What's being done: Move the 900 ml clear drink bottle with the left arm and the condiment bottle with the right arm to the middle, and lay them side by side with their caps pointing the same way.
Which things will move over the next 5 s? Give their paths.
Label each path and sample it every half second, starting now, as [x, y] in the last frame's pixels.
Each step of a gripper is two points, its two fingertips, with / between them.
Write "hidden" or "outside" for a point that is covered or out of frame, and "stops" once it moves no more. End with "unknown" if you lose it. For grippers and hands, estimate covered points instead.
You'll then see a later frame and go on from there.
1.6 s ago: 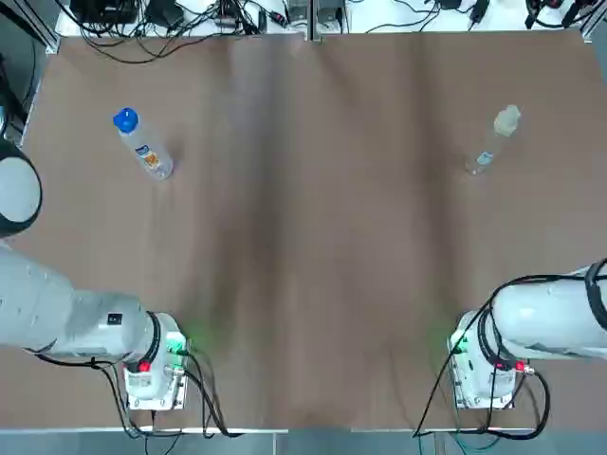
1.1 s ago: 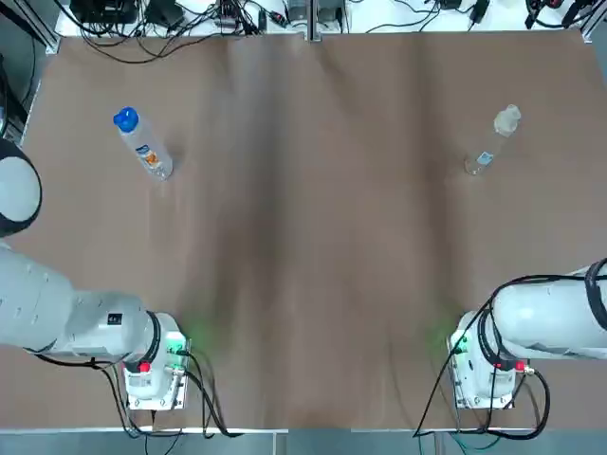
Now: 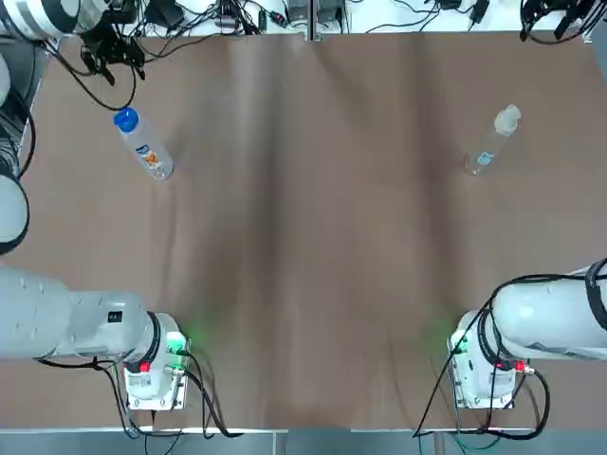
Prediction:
clear drink bottle with blue cap: [144, 145] [144, 145] [144, 145] [144, 145] [144, 145] [145, 139] [143, 123] [151, 114] [173, 99] [220, 85] [245, 89]
condiment bottle with white cap: [493, 140] [493, 140] [493, 140] [493, 140] [493, 140] [493, 140] [493, 140] [493, 140] [487, 138] [466, 127] [423, 108]
left gripper: [113, 84]/[144, 79] [112, 100]/[142, 94] [111, 116]/[140, 110] [115, 119]/[143, 115] [117, 120]/[144, 117] [117, 115]/[141, 113] [114, 99]/[138, 94] [120, 98]/[141, 80] [141, 86]/[160, 61] [200, 74]/[210, 47] [230, 76]/[238, 51]
right gripper: [523, 40]/[557, 38] [515, 73]/[545, 72] [506, 107]/[533, 106] [505, 110]/[531, 108] [504, 112]/[528, 111] [502, 115]/[526, 114] [502, 118]/[522, 117] [503, 120]/[520, 115] [497, 117]/[514, 111] [473, 103]/[491, 98] [427, 80]/[443, 80]

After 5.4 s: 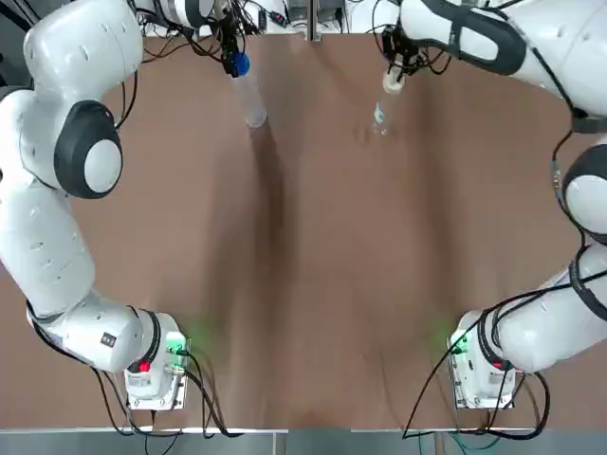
condiment bottle with white cap: [388, 100] [363, 100] [353, 118] [354, 130] stops
left gripper: [233, 77]/[240, 51] [232, 76]/[237, 47] [221, 66]/[226, 35] [202, 51]/[209, 22] [197, 45]/[212, 31] [208, 38]/[227, 52] [224, 36]/[230, 60] [233, 42]/[237, 67] [238, 43]/[243, 67] [241, 47]/[248, 68] [243, 50]/[250, 72]
right gripper: [390, 68]/[400, 80] [364, 66]/[371, 78] [354, 81]/[358, 96] [354, 93]/[358, 109] [352, 94]/[360, 113] [350, 95]/[364, 117] [352, 93]/[369, 114] [352, 90]/[377, 103] [351, 97]/[381, 97] [350, 111]/[375, 94] [354, 119]/[367, 97]

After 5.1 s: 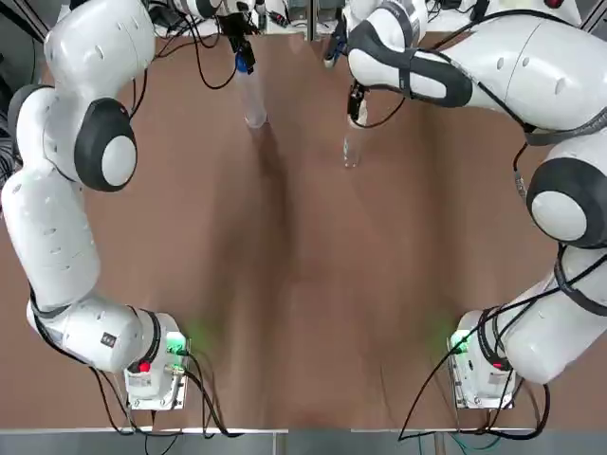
clear drink bottle with blue cap: [250, 89] [250, 89] [250, 89] [250, 88] [255, 91] [263, 96] [269, 101] [272, 106] [274, 112] stops
condiment bottle with white cap: [355, 134] [355, 134] [355, 134] [355, 134] [356, 134] [358, 136] [360, 135] [360, 133] [356, 132] [352, 127] [349, 123]
left gripper: [243, 51]/[250, 73] [243, 51]/[249, 72] [243, 51]/[249, 72] [241, 51]/[249, 70] [242, 56]/[256, 69] [247, 67]/[268, 69] [252, 75]/[277, 71] [257, 80]/[282, 75] [258, 85]/[284, 81] outside outside
right gripper: [355, 120]/[365, 98] [361, 119]/[360, 97] [364, 122]/[358, 100] [362, 124]/[358, 103] [361, 123]/[360, 104] [360, 121]/[364, 104] [359, 119]/[367, 103] [358, 115]/[370, 101] [353, 110]/[367, 100] [349, 107]/[364, 98] [346, 103]/[361, 95]

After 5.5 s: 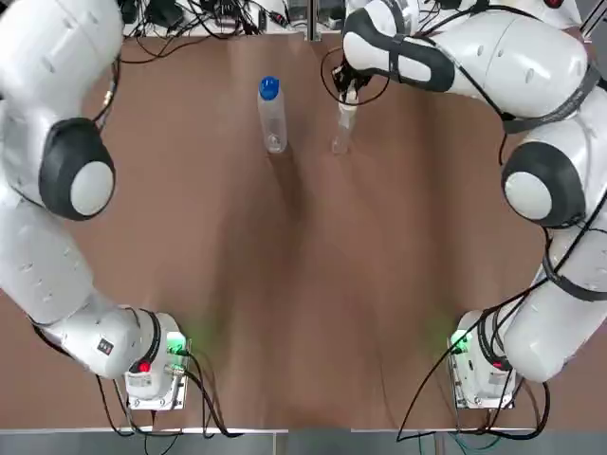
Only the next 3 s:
right gripper: [342, 100]/[358, 92] [339, 97]/[354, 91] [336, 97]/[356, 91] [339, 81]/[367, 78] [384, 49]/[416, 48] [470, 22]/[506, 20] [503, 22]/[540, 20]

